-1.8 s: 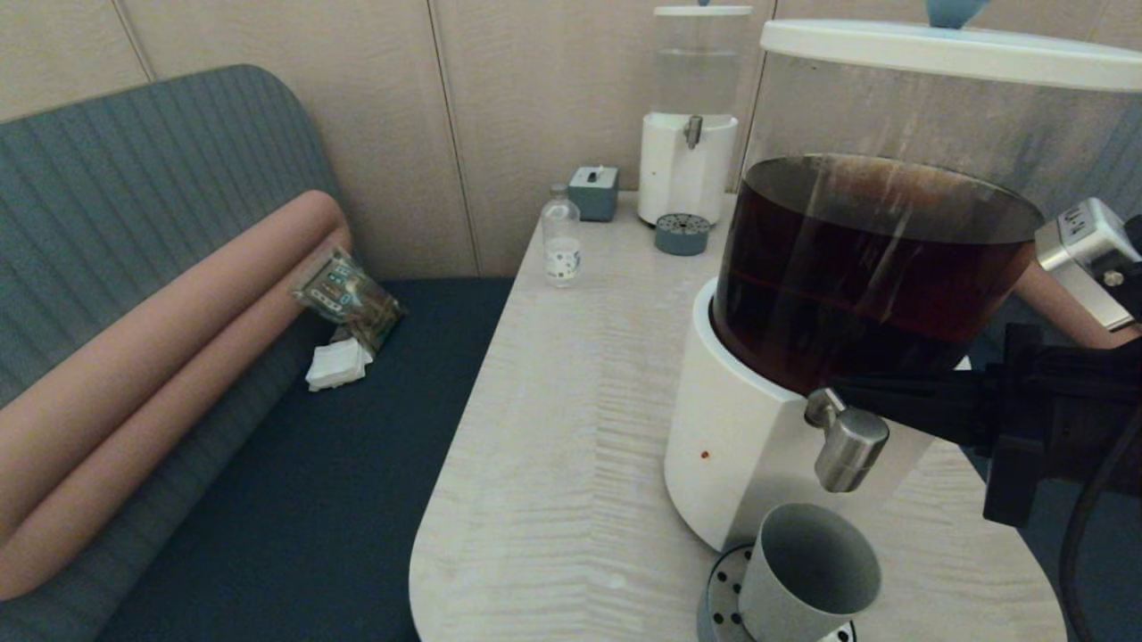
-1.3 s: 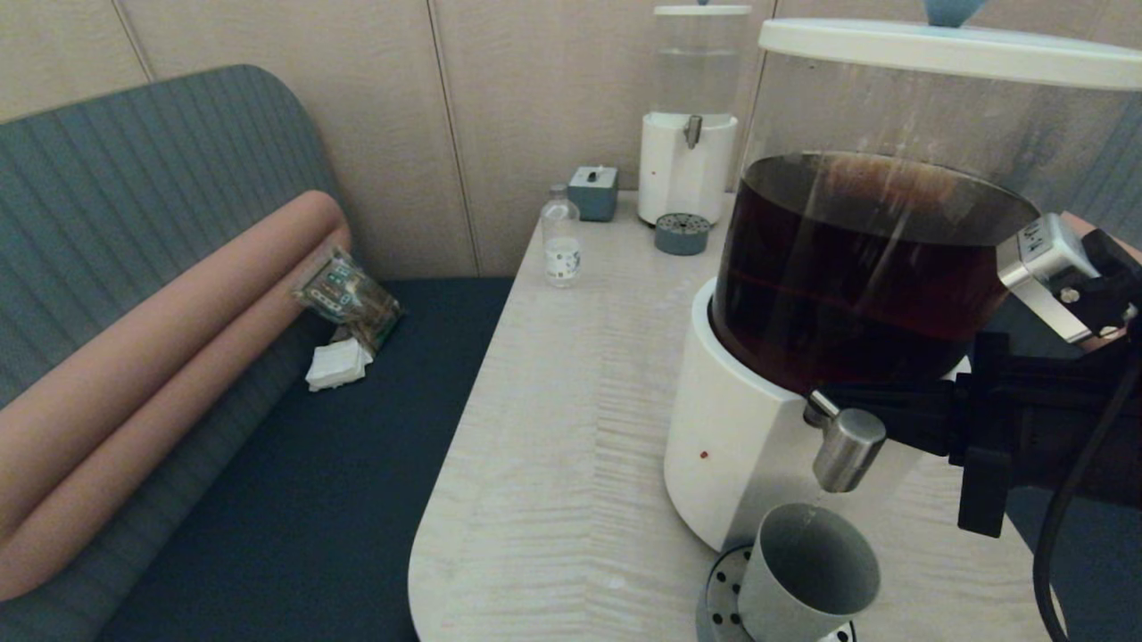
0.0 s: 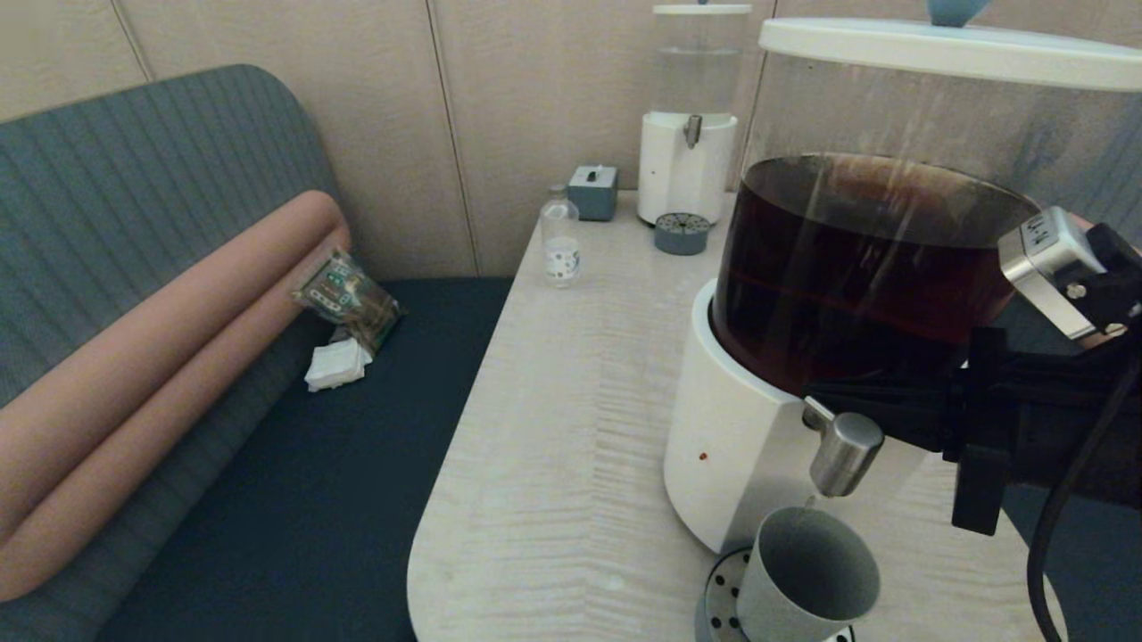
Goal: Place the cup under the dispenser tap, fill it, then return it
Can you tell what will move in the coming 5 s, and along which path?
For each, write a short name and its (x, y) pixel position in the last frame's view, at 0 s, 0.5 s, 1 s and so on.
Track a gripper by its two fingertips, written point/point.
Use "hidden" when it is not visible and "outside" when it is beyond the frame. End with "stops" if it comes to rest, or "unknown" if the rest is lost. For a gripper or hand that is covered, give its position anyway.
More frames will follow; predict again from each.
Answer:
robot's right gripper: (811, 401)/(812, 399) (847, 381)/(848, 379) (884, 369)/(885, 367) (951, 371)/(952, 369) (1095, 372)/(1097, 371) outside outside outside outside outside outside

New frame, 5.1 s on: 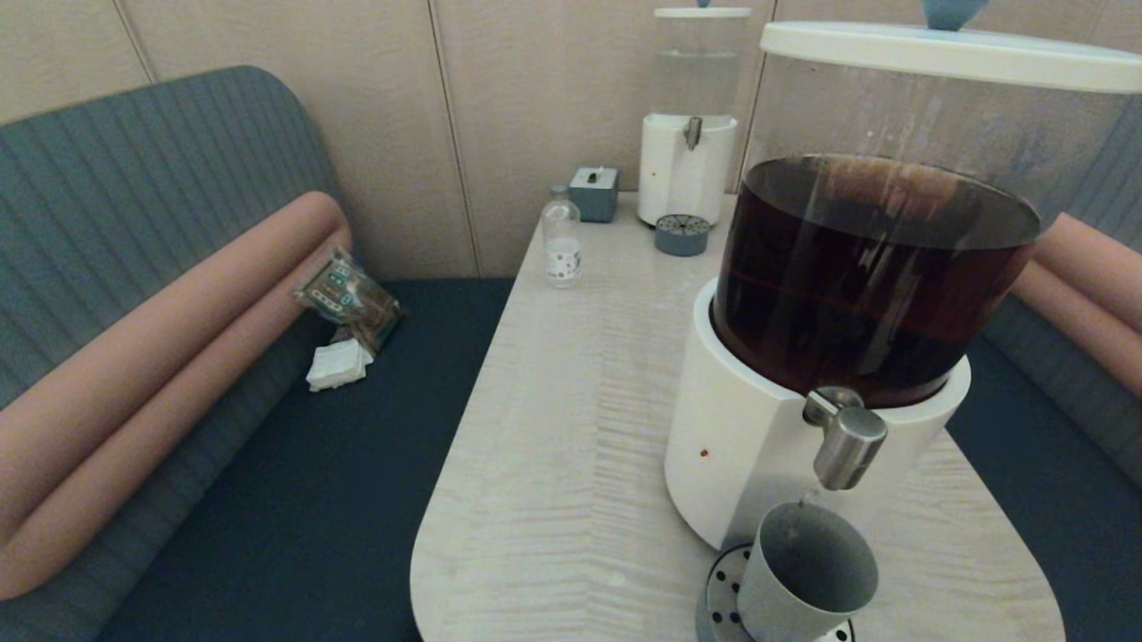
robot's left gripper: outside outside outside outside outside outside outside (102, 134)/(95, 134) (413, 323)/(413, 326) (603, 282)/(603, 285) (747, 394)/(748, 398)

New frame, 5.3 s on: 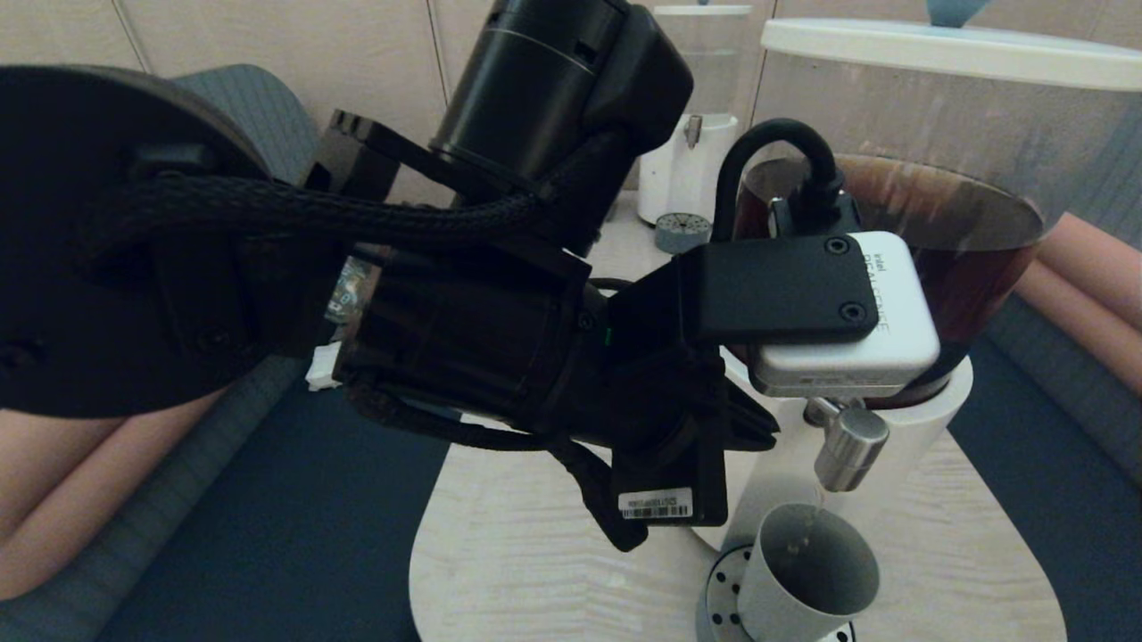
metal dispenser tap: (848, 440) (848, 440) (848, 440) (848, 440) (848, 440) (850, 440) (853, 441) (863, 445) (882, 452) stops
robot's left gripper: (774, 420)/(774, 423) (794, 423)/(795, 426) (800, 423)/(800, 426) (808, 418)/(809, 421) (815, 411)/(816, 414) (832, 404)/(833, 407) (836, 404)/(836, 407) (865, 398)/(865, 401) (892, 405)/(893, 408) (880, 417)/(880, 420) (767, 420)/(767, 423)

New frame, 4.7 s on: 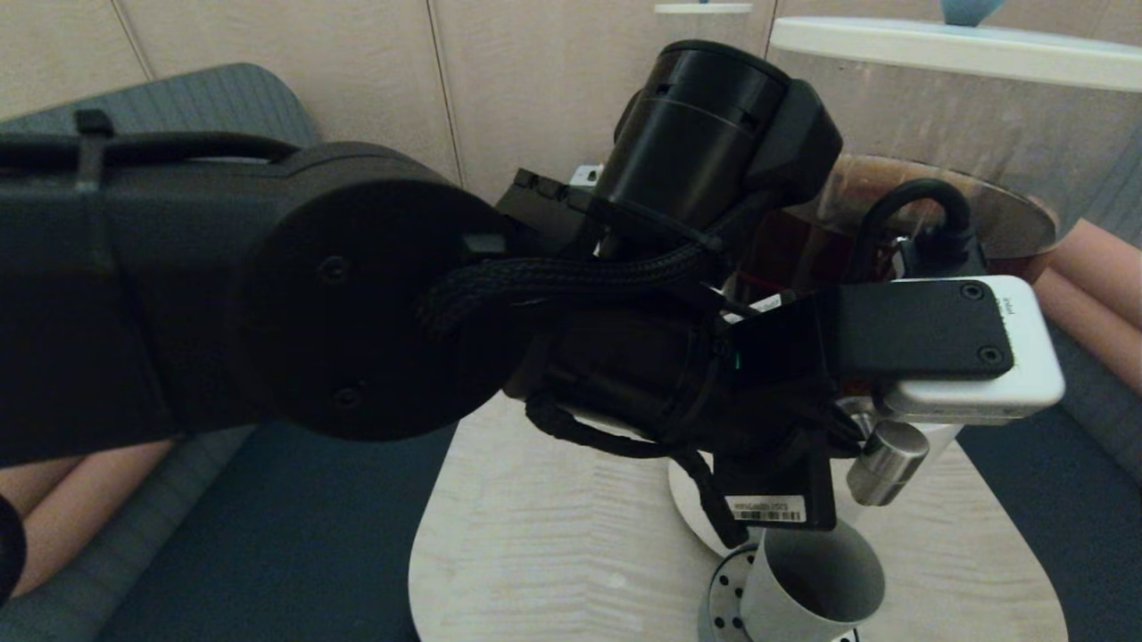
robot's left gripper: (856, 428)/(857, 431) (699, 409)/(699, 412) (424, 352)/(425, 354) outside outside outside (232, 515)/outside (433, 393)/(421, 518) (574, 458)/(558, 601) (645, 518)/outside (689, 524)/outside

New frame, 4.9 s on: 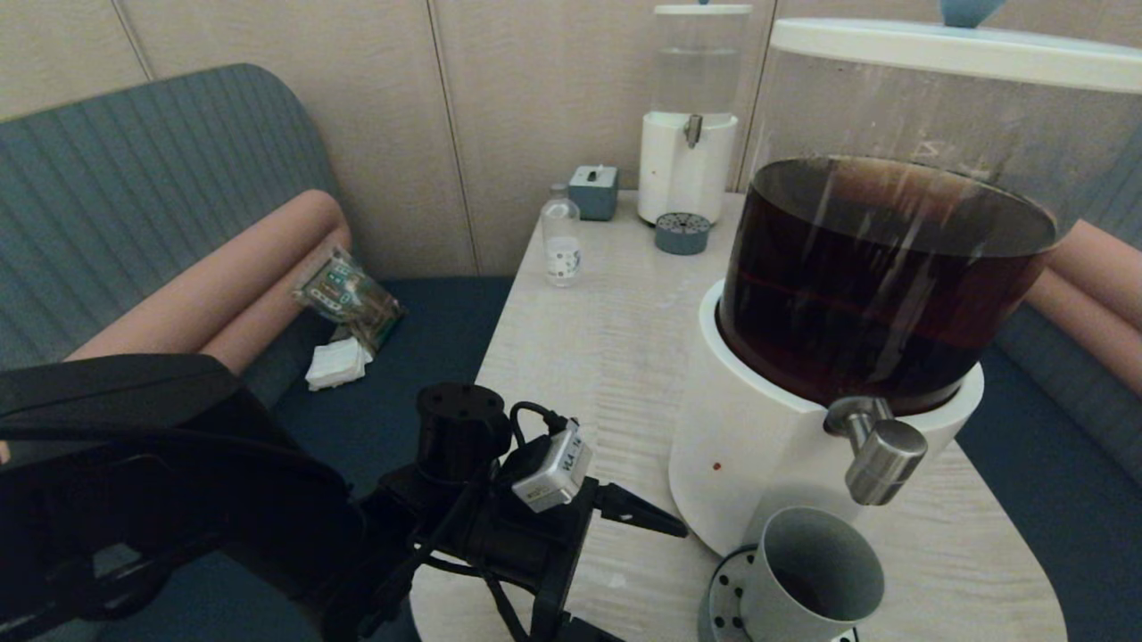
grey cup: (812, 578) (812, 578) (811, 576) (809, 572) (808, 571) (806, 565) (805, 562) (806, 566) (788, 561) (727, 525) (622, 441)
robot's left gripper: (684, 523)/outside (710, 512)/(711, 636) (723, 502)/(739, 618) (770, 484)/(817, 597) (774, 499)/(821, 613) (775, 500)/(822, 615) (788, 526)/(817, 597) (789, 526)/(817, 597) (775, 528)/(804, 602) (722, 490)/(755, 553) (624, 414)/(656, 454)

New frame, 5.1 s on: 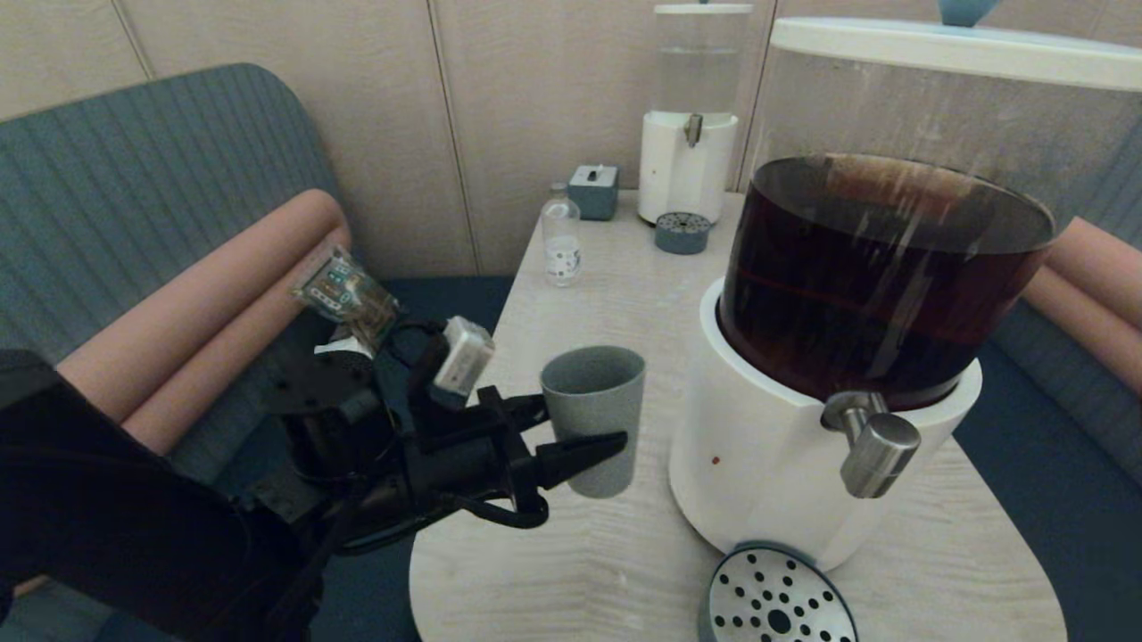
grey cup: (594, 419) (532, 357) (522, 347) (517, 350) (515, 357) (517, 367) (516, 377) stops
robot's left gripper: (587, 391)/(618, 427) (516, 335)/(546, 357) (513, 328)/(541, 346) (508, 335)/(536, 351) (508, 343)/(535, 358) (510, 352)/(536, 367) (508, 363)/(534, 377) (509, 369)/(534, 383) (507, 370)/(537, 387) (504, 372)/(542, 394) (488, 385)/(532, 413)

